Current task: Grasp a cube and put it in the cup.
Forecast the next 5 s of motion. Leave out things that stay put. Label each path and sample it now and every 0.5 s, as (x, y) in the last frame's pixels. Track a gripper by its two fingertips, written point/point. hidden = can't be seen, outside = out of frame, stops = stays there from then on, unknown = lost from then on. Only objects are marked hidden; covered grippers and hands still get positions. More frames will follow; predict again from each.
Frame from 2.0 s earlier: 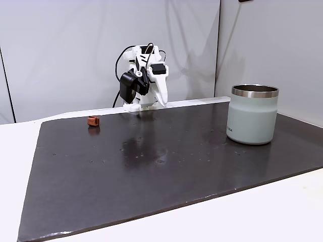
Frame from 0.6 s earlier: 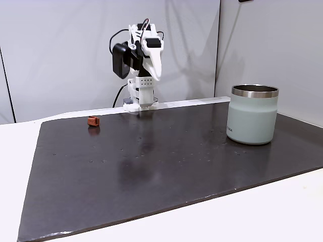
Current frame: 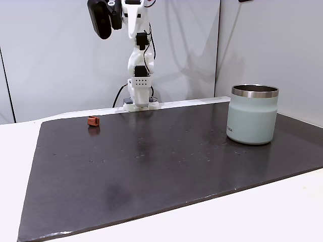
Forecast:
gripper: (132, 38)/(132, 38) (109, 42)/(109, 42) (100, 59)/(100, 59) (97, 73)/(97, 73) (100, 77)/(100, 77) (101, 81)/(101, 81) (98, 84)/(94, 85) (96, 87)/(80, 90) (96, 101)/(81, 106) (98, 111)/(84, 117) (101, 117)/(87, 125)

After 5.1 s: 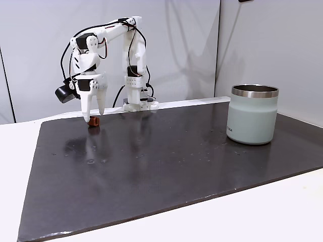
small red-orange cube: (93, 121) (93, 121) (99, 119) (101, 117) (106, 108) (111, 90) (116, 72) (123, 56) (141, 51) (173, 46) (210, 47)
gripper: (100, 118)/(87, 126) (102, 121)/(90, 129) (101, 123)/(95, 127) (101, 122)/(98, 124) (107, 114)/(104, 116) (107, 97)/(105, 97) (110, 77)/(108, 76) (124, 63)/(123, 62) (141, 61)/(140, 59) (174, 55)/(174, 53) (216, 52)/(218, 50)

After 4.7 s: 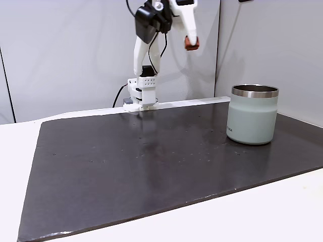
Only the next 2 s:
small red-orange cube: (192, 43) (226, 51) hidden hidden hidden
gripper: (194, 52)/(195, 50) (227, 57)/(229, 55) (245, 70)/(248, 68) (255, 76)/(258, 74) (252, 78)/(265, 70)

